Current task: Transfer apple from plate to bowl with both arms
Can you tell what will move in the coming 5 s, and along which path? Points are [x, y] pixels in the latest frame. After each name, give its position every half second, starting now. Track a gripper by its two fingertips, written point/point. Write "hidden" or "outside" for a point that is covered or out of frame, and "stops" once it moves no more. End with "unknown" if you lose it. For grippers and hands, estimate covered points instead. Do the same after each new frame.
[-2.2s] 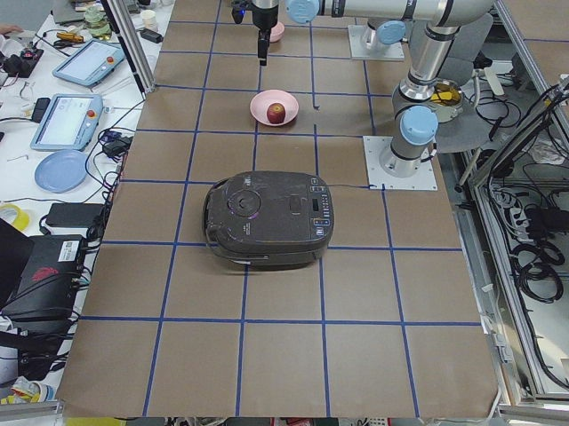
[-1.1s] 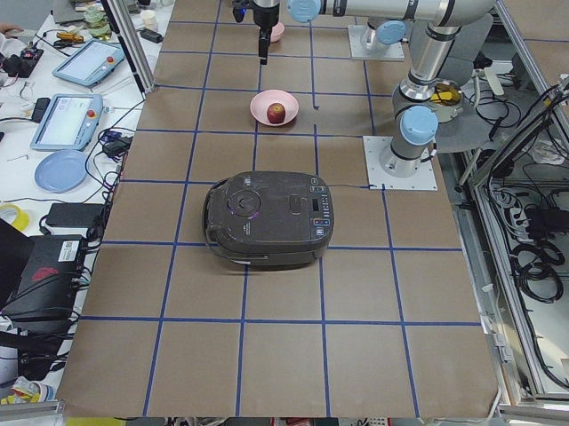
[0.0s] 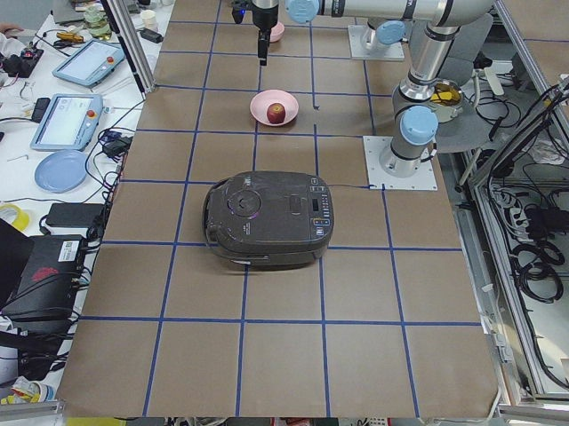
robot's left gripper: [263, 68]/[266, 51] [263, 68]/[266, 52] [263, 68]/[266, 52] [263, 68]/[266, 52] [264, 72]/[267, 56] [263, 79]/[266, 63] [263, 82]/[265, 66] [263, 85]/[265, 69] [265, 100]/[268, 84] [267, 117]/[269, 102] [271, 125]/[274, 110]

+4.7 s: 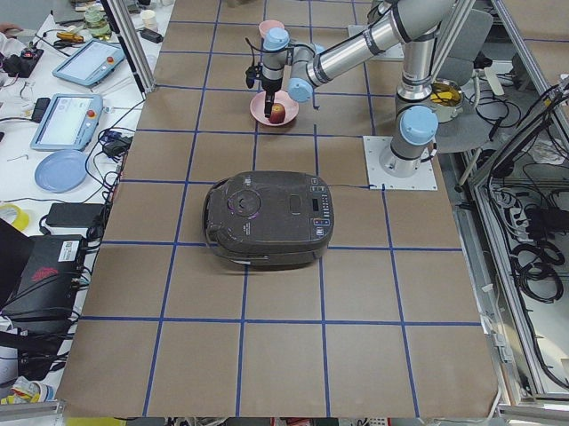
red apple: [276, 113] [276, 113] [277, 113] [277, 112] [277, 111] [263, 89] [246, 64] [246, 59] [247, 55] stops
robot's left gripper: [268, 121]/[271, 106] [273, 127]/[275, 111] [272, 125]/[274, 110] [275, 126]/[277, 113] [274, 123]/[276, 110] [256, 99]/[258, 85] [243, 76]/[243, 62] [243, 69]/[242, 55] [246, 66]/[244, 52] stops

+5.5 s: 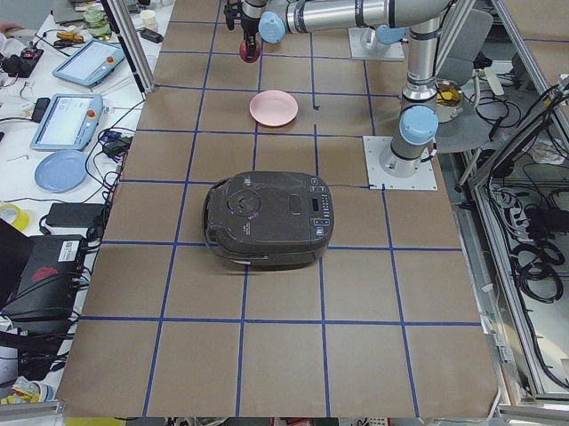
red apple: [250, 51] [249, 51] [249, 51] [249, 51] [250, 50] [250, 50] [250, 50] [250, 50] [250, 50] [256, 51] [263, 52]
robot's left gripper: [248, 63]/[246, 49] [248, 64]/[246, 50] [247, 64]/[246, 50] [248, 64]/[246, 50] [248, 64]/[246, 49] [247, 63]/[246, 49] [247, 62]/[246, 48] [247, 62]/[246, 48] [248, 62]/[246, 48] [251, 64]/[249, 50] [263, 63]/[261, 50]
robot's right gripper: outside [267, 11]/[267, 0] [273, 42]/[274, 32] [279, 48]/[278, 43] [276, 44]/[276, 43] [275, 55]/[275, 55] [281, 70]/[281, 70] [283, 75]/[282, 74] [273, 65]/[269, 57] [271, 34]/[268, 23] [275, 3]/outside

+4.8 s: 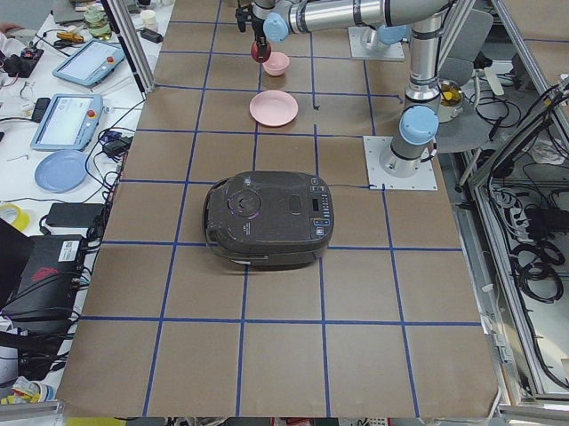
red apple: [260, 51] [267, 53] [273, 56] [275, 59] stops
robot's left gripper: [259, 64]/[257, 51] [267, 63]/[264, 51] [272, 68]/[270, 56] [274, 71]/[271, 59] [273, 74]/[270, 60] [271, 70]/[269, 55] [265, 74]/[263, 58] [257, 78]/[257, 60] [254, 77]/[253, 58] [258, 70]/[255, 52] [262, 70]/[259, 54]
robot's right gripper: [274, 13]/[272, 2] outside outside stops

